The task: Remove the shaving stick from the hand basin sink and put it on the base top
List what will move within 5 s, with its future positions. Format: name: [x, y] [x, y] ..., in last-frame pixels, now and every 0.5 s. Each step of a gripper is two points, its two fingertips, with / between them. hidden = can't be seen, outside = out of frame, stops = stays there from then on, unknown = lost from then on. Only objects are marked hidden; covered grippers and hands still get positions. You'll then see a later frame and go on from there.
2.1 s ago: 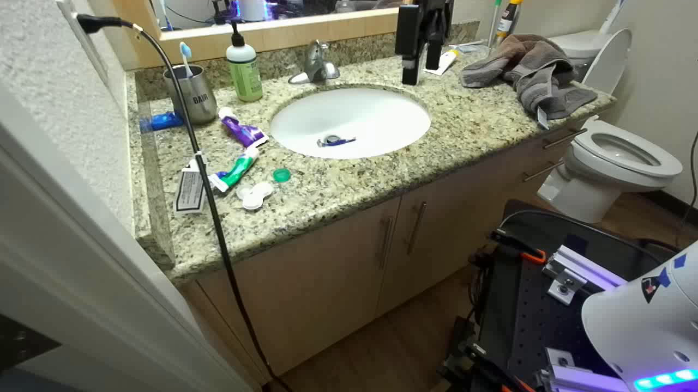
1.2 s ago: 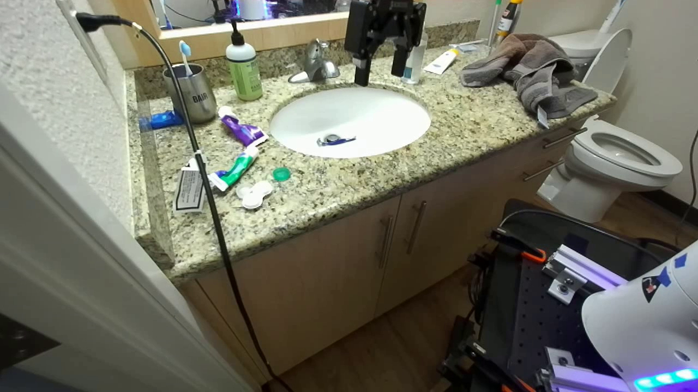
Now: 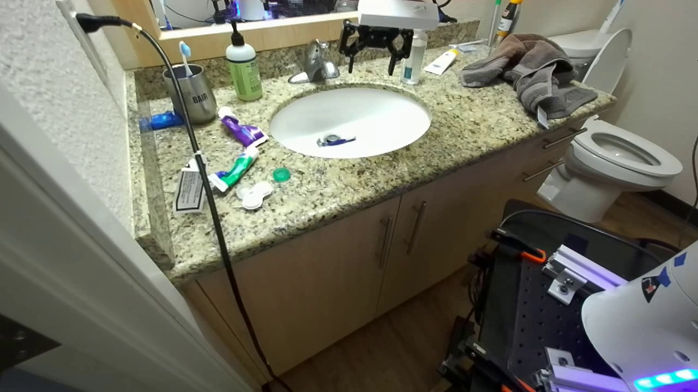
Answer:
gripper: [388, 72]/[351, 70] [386, 80]/[350, 74] [385, 86]/[355, 71] [385, 89]/[355, 74] [390, 104]/[363, 90] [397, 97]/[372, 85] [388, 99]/[365, 86] [370, 124]/[351, 108] [370, 126]/[351, 110] [368, 137]/[349, 124] [372, 126]/[353, 115]

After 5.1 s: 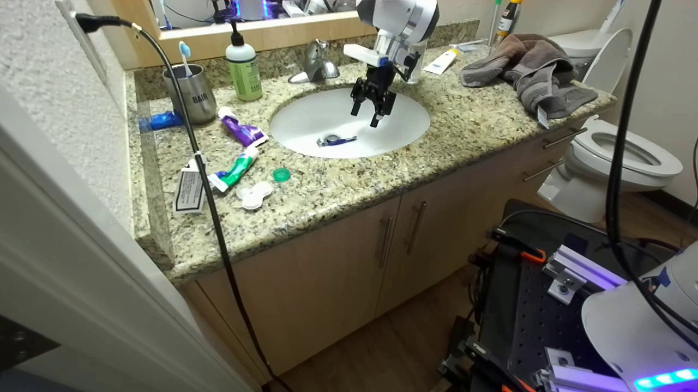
gripper: [373, 127]/[355, 116] [378, 132]/[360, 120] [376, 136]/[359, 125] [369, 146]/[354, 134] [365, 141]/[350, 129] [365, 142]/[350, 130] [371, 145]/[356, 136] [362, 149]/[347, 140] [351, 153]/[338, 143] [348, 148]/[340, 143] [348, 145]/[345, 144]

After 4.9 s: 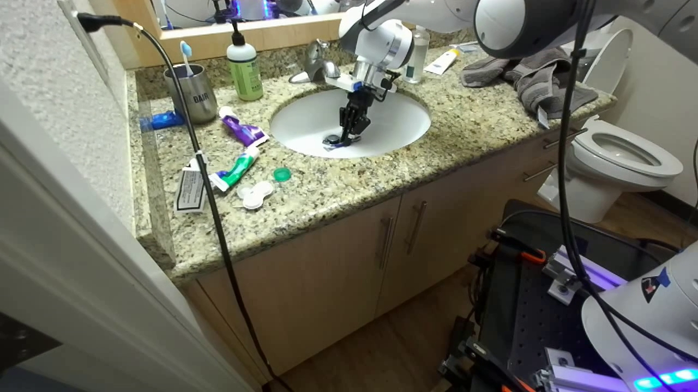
blue razor: [341, 143] [348, 139] [346, 125] [357, 122] [374, 101] [407, 67] [432, 49] [433, 58] [432, 69] [443, 78] [455, 83]
gripper: [347, 145]/[345, 144] [355, 139]/[353, 137] [354, 128]/[351, 126] [363, 126]/[360, 124] [380, 100]/[376, 98] [411, 65]/[405, 63] [464, 22]/[458, 20] [463, 42]/[458, 40] [440, 68]/[437, 65] [452, 75]/[451, 73] [459, 81]/[456, 78]

